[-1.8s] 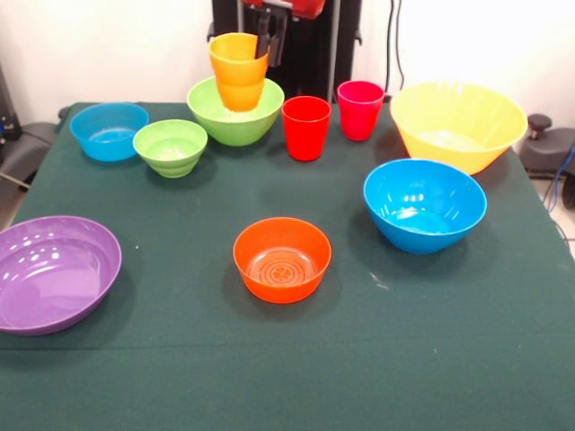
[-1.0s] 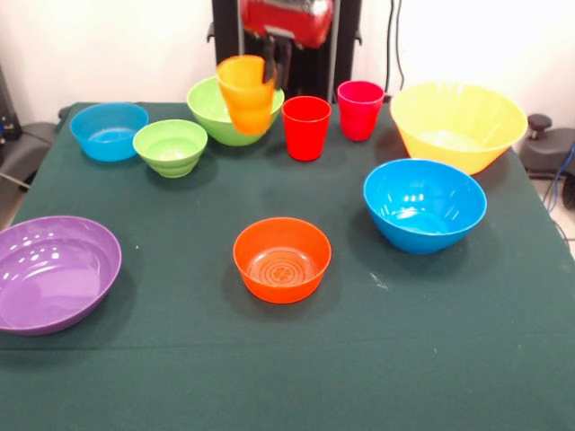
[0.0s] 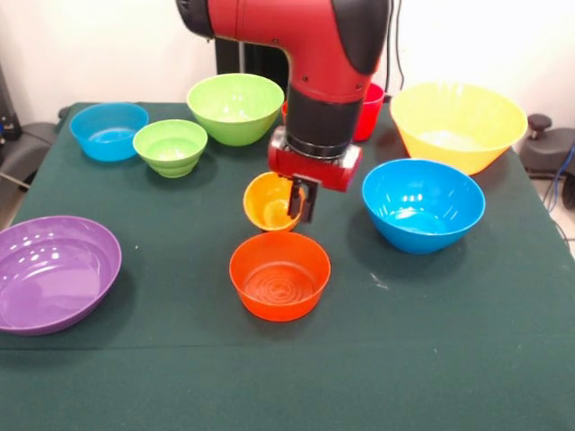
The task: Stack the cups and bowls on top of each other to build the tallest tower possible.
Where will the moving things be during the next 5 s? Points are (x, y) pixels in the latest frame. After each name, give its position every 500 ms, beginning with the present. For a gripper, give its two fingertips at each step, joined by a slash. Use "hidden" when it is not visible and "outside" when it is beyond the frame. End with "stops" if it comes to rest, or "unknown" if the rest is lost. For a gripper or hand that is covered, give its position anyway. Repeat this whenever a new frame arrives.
yellow-orange cup: (275, 205) (252, 210) (254, 203) (262, 186) (272, 167) (270, 185) (281, 201) (308, 197) (310, 212) (292, 226) (270, 228)
gripper: (305, 219)/(305, 219) (278, 227)/(278, 227) (274, 232)/(274, 232) (287, 210)/(287, 210) (303, 178)/(303, 178) (296, 206)/(296, 206) (307, 225)/(307, 225) (347, 206)/(347, 206) (356, 226)/(356, 226) (334, 238)/(334, 238) (310, 241)/(310, 241)

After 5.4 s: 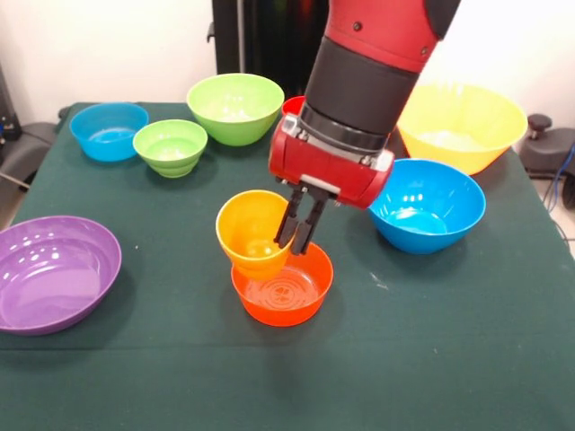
yellow-orange cup: (256, 233) (247, 243) (248, 244) (253, 242) (268, 245) (268, 252) (263, 257) (267, 259) (275, 259) (281, 254) (281, 254)
gripper: (291, 250)/(291, 250) (279, 261)/(279, 261) (278, 263)/(278, 263) (282, 259)/(282, 259) (300, 262)/(300, 262) (304, 268)/(304, 268) (296, 273)/(296, 273) (296, 275)/(296, 275) (307, 275)/(307, 275) (313, 267)/(313, 267) (327, 269)/(305, 260)

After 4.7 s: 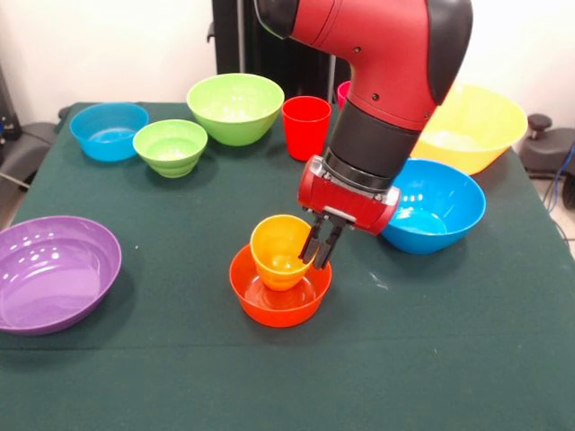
gripper: (314, 265)/(314, 265) (335, 272)/(302, 259) (337, 271)/(303, 258) (338, 262)/(303, 247) (320, 222)/(286, 203) (324, 185)/(289, 166) (308, 125)/(276, 111) (270, 81)/(243, 69) (246, 105)/(218, 95) (243, 118)/(216, 108) (260, 126)/(233, 118)

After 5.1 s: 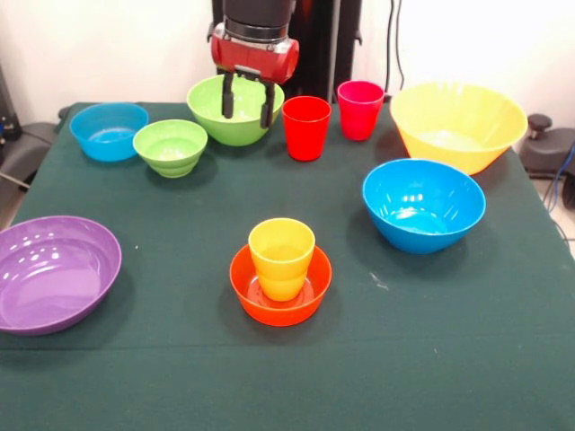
gripper: (264, 127)/(236, 119) (265, 127)/(237, 119) (269, 133)/(243, 126) (274, 136)/(248, 129) (273, 137)/(247, 131) (275, 136)/(248, 131) (262, 134)/(235, 128) (250, 134)/(224, 127) (244, 137)/(218, 131) (238, 144)/(212, 138) (230, 152)/(204, 146)

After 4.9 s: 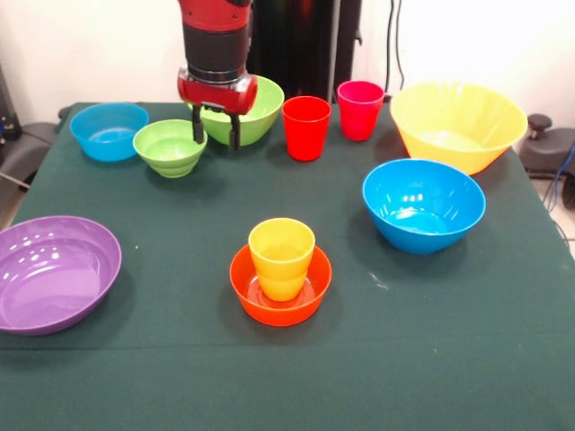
small green bowl: (170, 147) (170, 147) (168, 147) (165, 149) (152, 134) (140, 132) (138, 147) (153, 138) (178, 148) (190, 160) (194, 165)
small light blue bowl: (110, 131) (110, 131) (110, 131) (108, 131) (91, 123) (82, 120) stops
gripper: (232, 150)/(206, 144) (220, 153)/(194, 147) (208, 150)/(183, 143) (205, 149)/(181, 142) (192, 148)/(176, 145) (170, 145)/(169, 145) (171, 153)/(171, 153) (185, 146)/(185, 146) (215, 131)/(212, 131) (244, 136)/(217, 131) (244, 135)/(218, 130)

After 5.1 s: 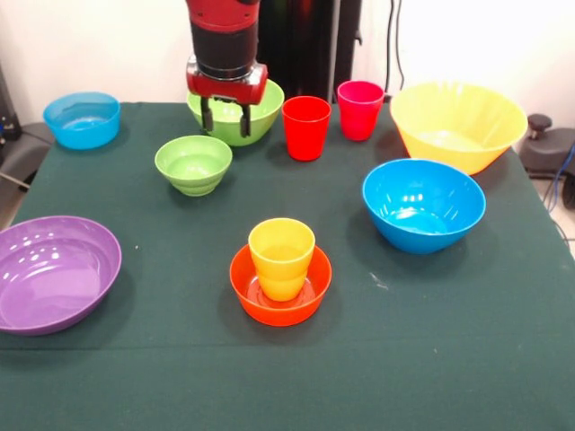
small green bowl: (194, 165) (194, 165) (194, 165) (195, 165) (202, 161) (217, 155) (208, 156) (203, 156) (189, 165) (181, 171) (180, 171)
gripper: (244, 135)/(217, 130) (231, 148)/(204, 144) (234, 160)/(205, 157) (249, 164)/(222, 162) (260, 170)/(233, 169) (257, 175)/(237, 173) (245, 173)/(236, 173) (241, 173)/(234, 173) (240, 174)/(214, 172) (234, 173)/(207, 170) (231, 172)/(202, 169)

